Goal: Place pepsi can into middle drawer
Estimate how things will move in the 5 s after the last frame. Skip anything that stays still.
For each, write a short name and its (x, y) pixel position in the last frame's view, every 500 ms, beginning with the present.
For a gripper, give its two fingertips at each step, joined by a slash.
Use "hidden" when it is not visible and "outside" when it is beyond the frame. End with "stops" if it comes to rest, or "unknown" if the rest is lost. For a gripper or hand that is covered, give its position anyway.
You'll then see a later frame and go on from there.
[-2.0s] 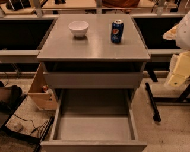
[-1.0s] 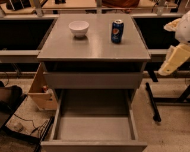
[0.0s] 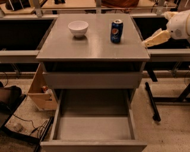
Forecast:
blue Pepsi can: (117, 31) (117, 31) (117, 31) (117, 31) (117, 31) (117, 31) (116, 31) (117, 28) (120, 18) (129, 21) (138, 25)
white gripper with yellow fingers: (143, 45)/(165, 14) (138, 41)/(160, 12) (128, 36)/(148, 13) (115, 33)/(134, 15) (109, 33)/(125, 18) (107, 32)/(119, 21) (109, 30)/(116, 23) (109, 27)/(118, 19) (112, 17)/(121, 9) (119, 20)/(131, 11) (127, 23)/(141, 13)

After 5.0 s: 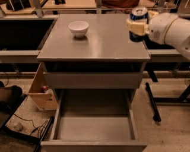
blue Pepsi can: (138, 25) (133, 49) (131, 52) (125, 69) (119, 88) (116, 94) (111, 96) (103, 101) (95, 107) (88, 112) (87, 113)
white gripper with yellow fingers: (127, 23)/(141, 13) (123, 49)/(136, 39) (121, 51)/(133, 41) (116, 68)/(127, 60) (111, 86)/(121, 80) (108, 93)/(117, 87) (104, 95)/(113, 88) (97, 102)/(104, 94) (89, 108)/(95, 100) (83, 113)/(89, 104) (82, 114)/(88, 106)

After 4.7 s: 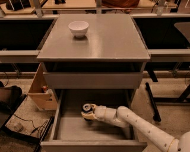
blue Pepsi can: (87, 112) (87, 113) (87, 114) (87, 115) (88, 118) stops
white gripper with yellow fingers: (82, 114)/(88, 105) (82, 114)/(88, 106) (82, 115)/(88, 106) (82, 118)/(89, 105) (83, 124)/(91, 102) (81, 124)/(90, 100) (75, 126)/(86, 102) (70, 128)/(83, 103) (69, 125)/(83, 101) (69, 123)/(83, 98) (72, 122)/(85, 100)

